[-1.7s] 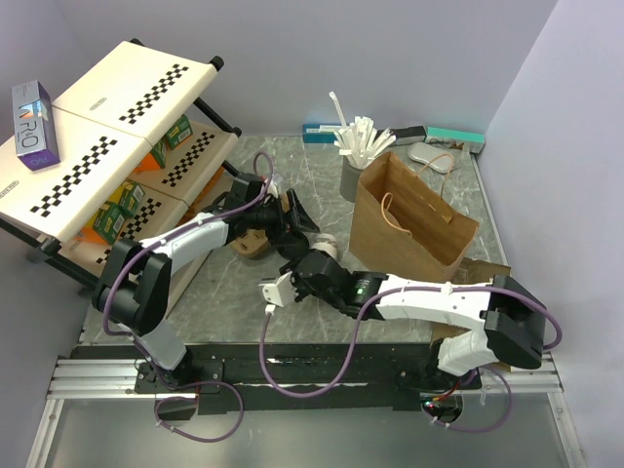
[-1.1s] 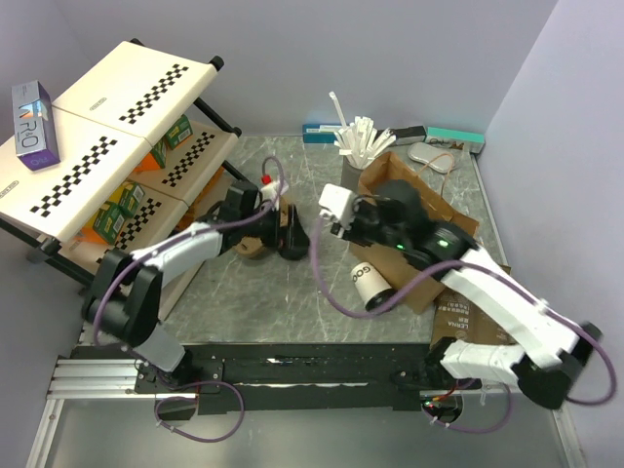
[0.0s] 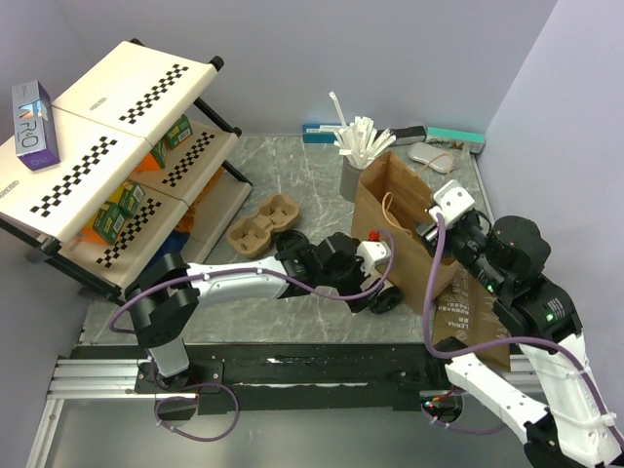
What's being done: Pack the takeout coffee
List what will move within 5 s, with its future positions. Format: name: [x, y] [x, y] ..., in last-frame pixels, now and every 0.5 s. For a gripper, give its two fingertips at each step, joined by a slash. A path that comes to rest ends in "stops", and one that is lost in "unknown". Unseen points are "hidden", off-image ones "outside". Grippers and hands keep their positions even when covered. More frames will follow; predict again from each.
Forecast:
white lidded coffee cup: [377, 291] [377, 291] [377, 291] [377, 291] [363, 298] [332, 274] [324, 275] stops
robot's left gripper: [360, 274]/[375, 302] [361, 263]/[349, 296] [374, 271]/[354, 297] [375, 272]/[358, 293] [357, 283]/[345, 306] [322, 258]/[319, 286] [315, 260]/[312, 289] stops
robot's right gripper: [412, 218]/[434, 200] [415, 228]/[437, 209] [419, 232]/[442, 212] [417, 232]/[440, 213] [397, 253]/[415, 224] [358, 291]/[355, 249] [349, 297]/[343, 252] [345, 298]/[339, 255] [343, 297]/[337, 255] stops

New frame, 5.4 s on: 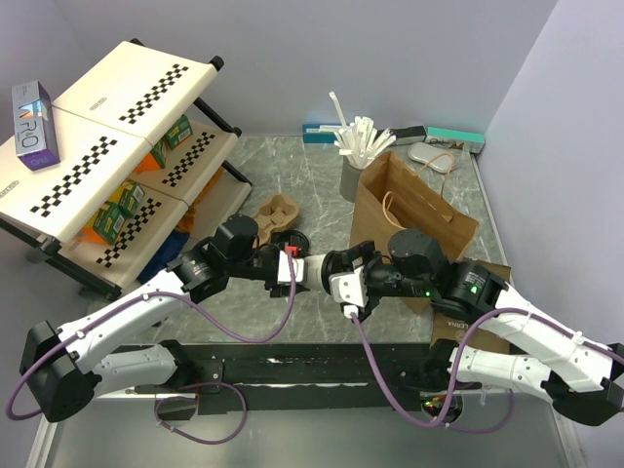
white lidded coffee cup: [322, 272] [329, 263] [415, 166] [480, 158] [489, 188] [477, 196] [461, 190] [447, 184] [448, 180] [451, 177] [452, 168]
robot's left gripper: [312, 260]/[311, 288] [312, 246]/[313, 286] [305, 200]/[314, 242] [379, 94]/[386, 139] [393, 128]/[392, 168] [406, 142]/[401, 181] [390, 167]/[383, 198] [380, 180]/[377, 198] [396, 178]/[393, 198] [397, 186]/[397, 186] [367, 184]/[367, 184]
robot's right gripper: [339, 291]/[334, 255] [347, 283]/[344, 245] [401, 194]/[432, 155] [471, 180]/[520, 164] [476, 213]/[522, 204] [464, 220]/[507, 212] [449, 207]/[489, 197] [436, 202]/[473, 189] [437, 198]/[475, 184] [443, 196]/[483, 183] [451, 176]/[495, 158]

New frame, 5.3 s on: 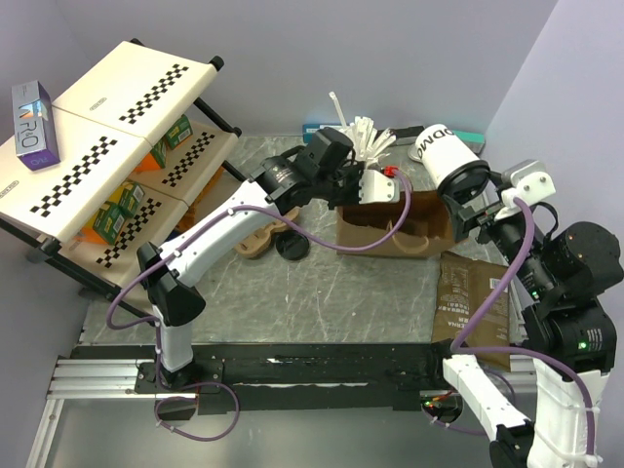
white lidded coffee cup: [452, 163] [452, 168] [458, 167] [461, 161] [459, 155] [454, 152] [451, 154] [438, 168] [433, 196] [435, 223] [432, 242]
brown paper bag with handles: [396, 224] [390, 212] [390, 201] [391, 196] [391, 196] [391, 196] [385, 195] [366, 205] [363, 212] [369, 215] [377, 225]
robot's left gripper: [360, 193]/[360, 193] [365, 175]/[368, 198] [375, 148]/[384, 173] [371, 119]/[386, 151] [366, 124]/[377, 149] [378, 134]/[384, 149] [383, 152]/[383, 153] [359, 159]/[359, 159] [360, 199]/[360, 199] [363, 184]/[363, 184] [370, 211]/[370, 211]
robot's right gripper: [443, 190]/[485, 169] [443, 194]/[485, 173] [447, 193]/[490, 173] [454, 185]/[498, 166] [448, 177]/[490, 160] [443, 173]/[484, 156] [444, 175]/[485, 157] [434, 192]/[471, 166] [429, 219]/[463, 188] [435, 248]/[469, 219] [437, 267]/[464, 234]

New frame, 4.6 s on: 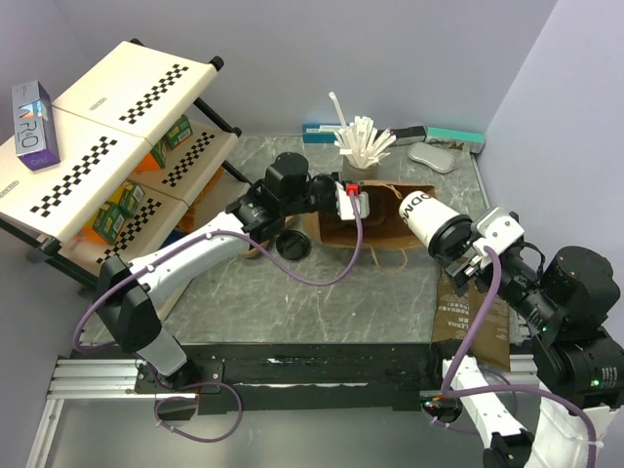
white lidded coffee cup: [436, 224] [432, 244] [432, 243] [429, 231] [413, 233] [396, 243] hidden hidden hidden hidden hidden
brown paper bag with handles: [371, 215] [378, 226] [383, 230] [384, 232] [383, 235] [380, 240] [377, 254] [375, 265] [374, 266] [372, 263] [370, 262]
robot's left gripper: [363, 186]/[363, 186] [371, 210]/[371, 210] [376, 202]/[376, 202] [377, 206]/[377, 206] [376, 208]/[376, 208] [370, 211]/[370, 211] [364, 224]/[364, 224] [365, 224]/[365, 224] [361, 234]/[361, 234] [361, 233]/[361, 233] [359, 225]/[359, 225]
robot's right gripper: [435, 249]/[469, 220] [438, 269]/[464, 235] [441, 271]/[462, 235] [435, 255]/[450, 217] [419, 255]/[426, 215] [405, 264]/[407, 227] [402, 275]/[401, 240] [396, 286]/[392, 253] [386, 287]/[390, 254] [387, 278]/[391, 245] [387, 271]/[393, 239]

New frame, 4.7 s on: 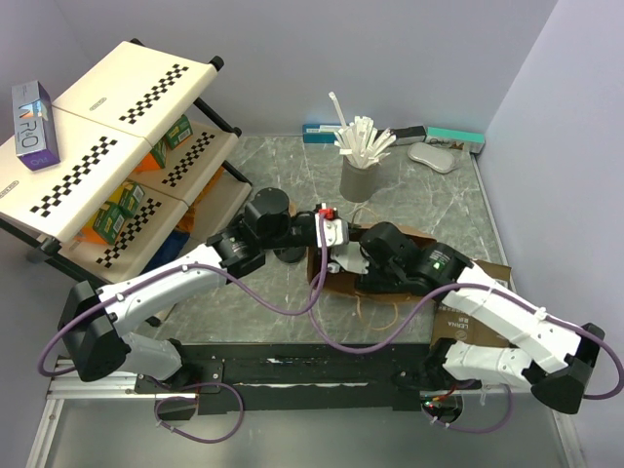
brown paper bag with handles: [371, 261] [369, 263] [367, 267] [363, 272] [361, 277] [363, 281] [366, 278] [363, 270] [361, 262] [361, 263] [357, 269]
robot's left gripper: [361, 229]/[361, 229] [358, 226]/[358, 226] [353, 225]/[353, 225] [353, 235]/[353, 235] [357, 239]/[357, 239] [357, 240]/[357, 240] [356, 233]/[356, 245] [304, 180]/[312, 205] [302, 234]/[299, 255] [329, 273]/[323, 289] [328, 303]/[326, 307]
robot's right gripper: [385, 272]/[390, 240] [388, 271]/[395, 239] [388, 272]/[394, 241] [384, 273]/[391, 243] [387, 282]/[396, 251] [387, 294]/[394, 262] [386, 293]/[393, 262] [385, 291]/[392, 261] [383, 288]/[390, 258] [383, 289]/[391, 258] [386, 284]/[395, 254]

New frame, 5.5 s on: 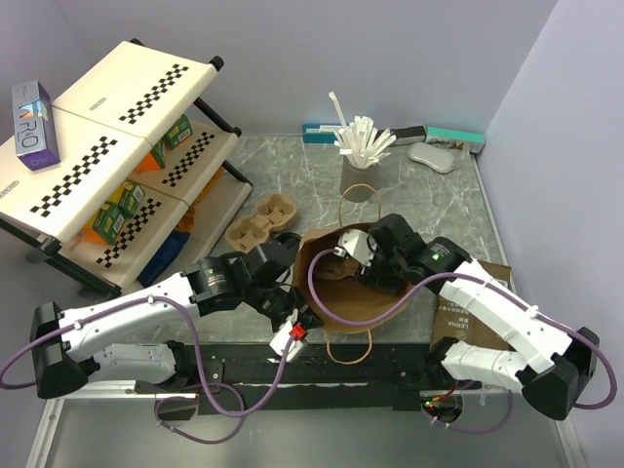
brown paper bag with handles: [353, 277] [354, 273] [354, 267] [353, 265] [352, 263] [354, 255] [357, 253] [361, 252] [364, 250] [367, 243] [369, 236]
robot's left gripper: [322, 323]/[320, 325] [324, 315]/[323, 317] [329, 303]/[328, 304] [330, 303]/[329, 304] [329, 304]/[329, 304] [328, 300]/[328, 300] [328, 299]/[328, 299] [334, 291]/[334, 292] [340, 287]/[338, 290] [340, 282]/[338, 287] [347, 265]/[345, 272]
robot's right gripper: [381, 279]/[391, 249] [381, 280]/[388, 250] [376, 271]/[382, 241] [374, 270]/[379, 240] [374, 266]/[377, 235] [370, 265]/[372, 236] [369, 266]/[371, 236] [374, 270]/[379, 241] [372, 277]/[379, 242] [372, 274]/[381, 239] [359, 245]/[375, 208]

